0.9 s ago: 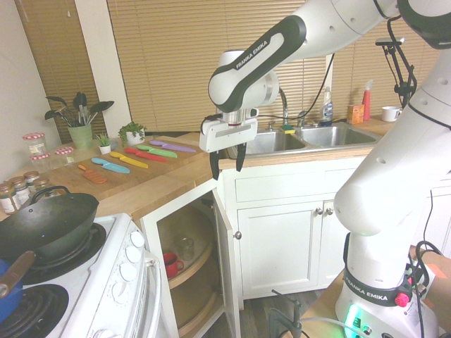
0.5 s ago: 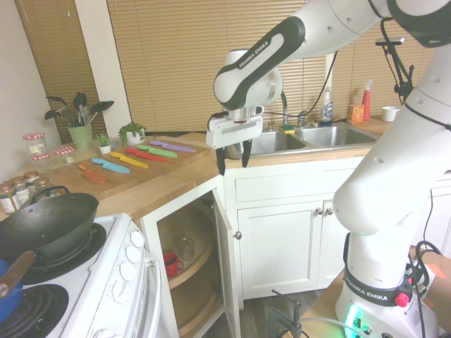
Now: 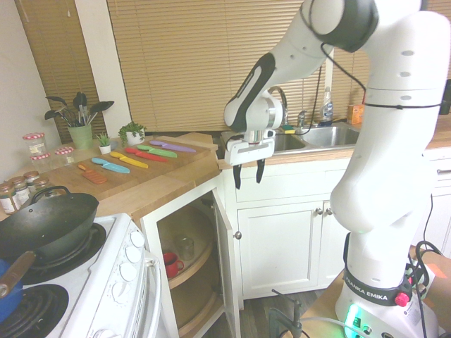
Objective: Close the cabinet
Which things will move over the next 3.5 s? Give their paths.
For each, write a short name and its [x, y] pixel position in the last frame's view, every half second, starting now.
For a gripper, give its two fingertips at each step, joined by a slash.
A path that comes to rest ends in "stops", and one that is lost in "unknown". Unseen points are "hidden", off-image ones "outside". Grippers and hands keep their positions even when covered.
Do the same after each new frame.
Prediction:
white cabinet door with metal knob: [228, 270] [228, 270] [228, 270] [228, 270] [228, 270] [228, 270] [226, 271] [213, 270]
robot gripper: [238, 189]/[258, 183] [229, 208]/[248, 204] [228, 213]/[247, 208] [231, 215]/[249, 208] [234, 215]/[245, 210] [235, 214]/[240, 212] [230, 219]/[233, 217] [207, 220]/[211, 219]

